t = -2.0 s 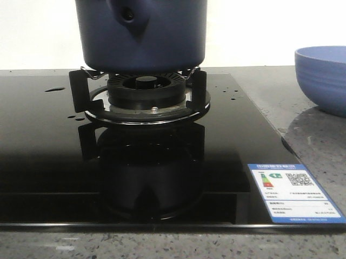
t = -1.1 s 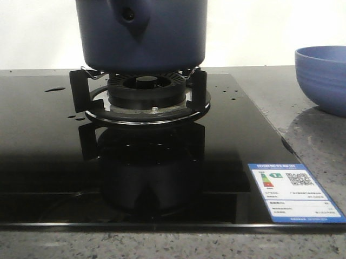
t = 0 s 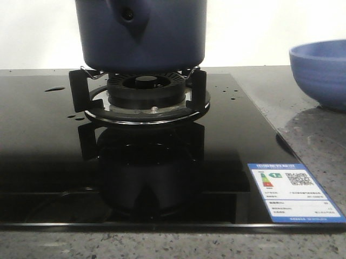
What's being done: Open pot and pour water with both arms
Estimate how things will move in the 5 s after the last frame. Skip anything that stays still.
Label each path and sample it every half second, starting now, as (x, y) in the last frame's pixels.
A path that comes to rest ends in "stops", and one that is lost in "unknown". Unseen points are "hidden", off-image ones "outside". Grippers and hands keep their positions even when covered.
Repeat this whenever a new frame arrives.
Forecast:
light blue bowl: (323, 73) (310, 15) hidden hidden hidden hidden hidden hidden hidden hidden hidden

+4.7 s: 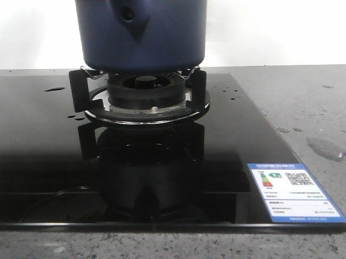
light blue bowl: hidden (327, 13) (327, 35) (329, 71) (329, 75) stops

